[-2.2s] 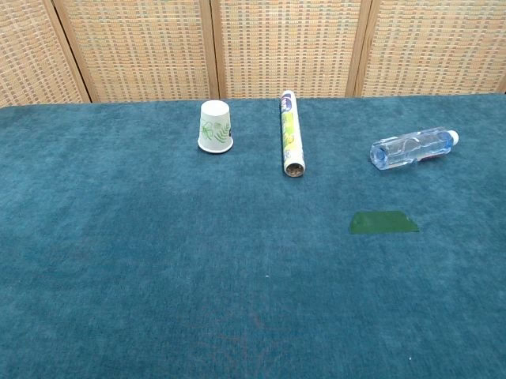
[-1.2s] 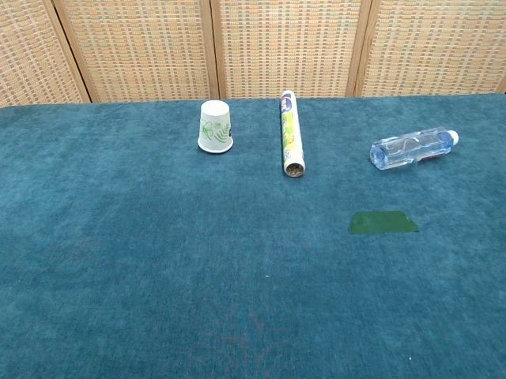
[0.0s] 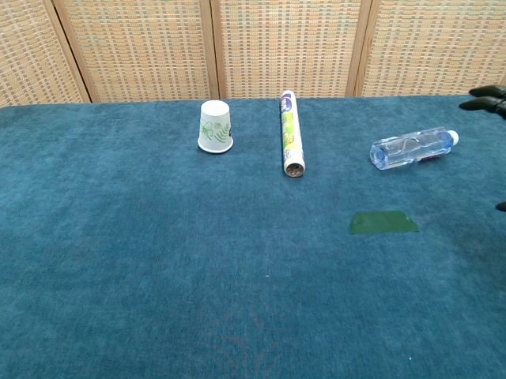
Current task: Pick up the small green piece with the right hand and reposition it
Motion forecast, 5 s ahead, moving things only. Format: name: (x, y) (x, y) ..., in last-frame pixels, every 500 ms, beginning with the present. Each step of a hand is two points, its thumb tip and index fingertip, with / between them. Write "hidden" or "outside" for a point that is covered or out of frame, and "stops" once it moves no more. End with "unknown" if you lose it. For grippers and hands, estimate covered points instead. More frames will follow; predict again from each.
right robot hand: (496, 207)/(460, 106) (464, 221)/(427, 131) (442, 224)/(407, 142) (427, 227)/(391, 150) (414, 231)/(378, 158) (407, 232)/(371, 162) (401, 231)/(366, 162) (393, 224)/(359, 153) (397, 213)/(362, 140) (408, 213)/(380, 155) (400, 222)/(385, 189)

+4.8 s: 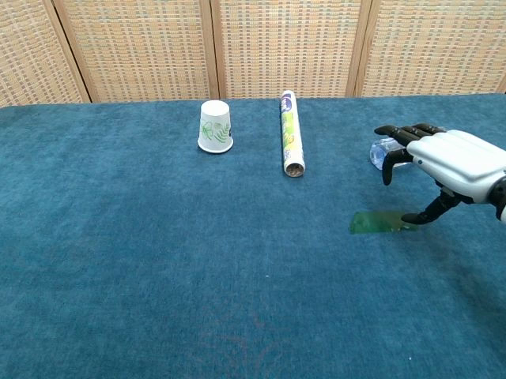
right robot hand: (402, 218)/(387, 183) (399, 226)/(386, 195) (402, 228)/(392, 198) (407, 226)/(398, 198) (404, 226)/(396, 205) (401, 227)/(399, 211) (400, 227)/(400, 214) (397, 227)/(397, 215) (395, 226)/(397, 214) (394, 225)/(397, 216) (392, 223)/(396, 217)

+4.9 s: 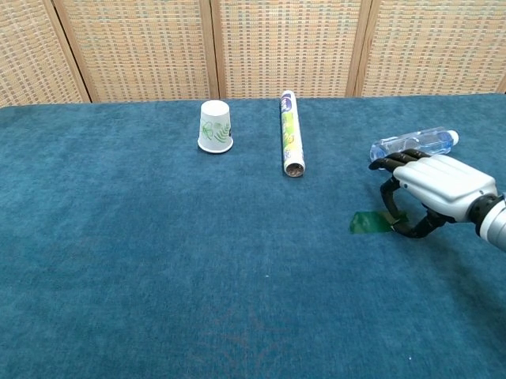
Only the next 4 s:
green tape strip: (377, 222) (376, 221) (376, 221) (372, 218) (366, 215) (358, 208) (346, 188) (388, 162) (414, 206)
right robot hand: (392, 224)/(396, 218) (391, 220)/(395, 216) (389, 218)/(393, 214) (380, 214)/(385, 209) (363, 210)/(367, 205) (349, 198)/(353, 192) (348, 175)/(351, 168) (393, 141)/(391, 124) outside

